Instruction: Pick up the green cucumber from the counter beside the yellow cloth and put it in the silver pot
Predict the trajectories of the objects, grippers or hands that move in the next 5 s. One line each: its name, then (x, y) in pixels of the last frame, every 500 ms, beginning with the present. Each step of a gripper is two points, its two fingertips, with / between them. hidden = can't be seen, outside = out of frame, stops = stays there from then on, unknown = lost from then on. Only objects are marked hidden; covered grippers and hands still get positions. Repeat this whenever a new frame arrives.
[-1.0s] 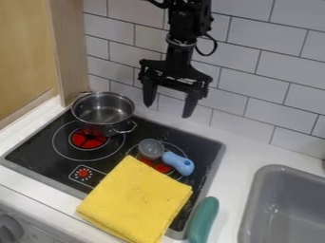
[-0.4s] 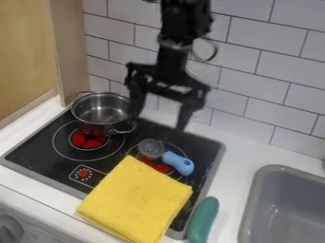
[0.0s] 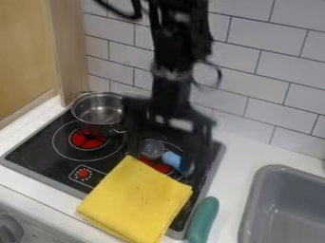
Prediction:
green cucumber: (203, 222) (201, 221) (199, 221) (185, 198) (163, 161) (141, 124) (117, 93) (102, 99) (97, 109) (97, 112) (97, 114)
black robot gripper: (132, 156)/(187, 174) (149, 189)/(193, 202) (167, 221)/(200, 231) (162, 212)/(190, 220) (143, 176)/(170, 182) (125, 139)/(150, 144) (103, 108)/(126, 111) (90, 115)/(111, 117) (84, 121)/(107, 122) (80, 107)/(111, 109) (76, 92)/(114, 95)

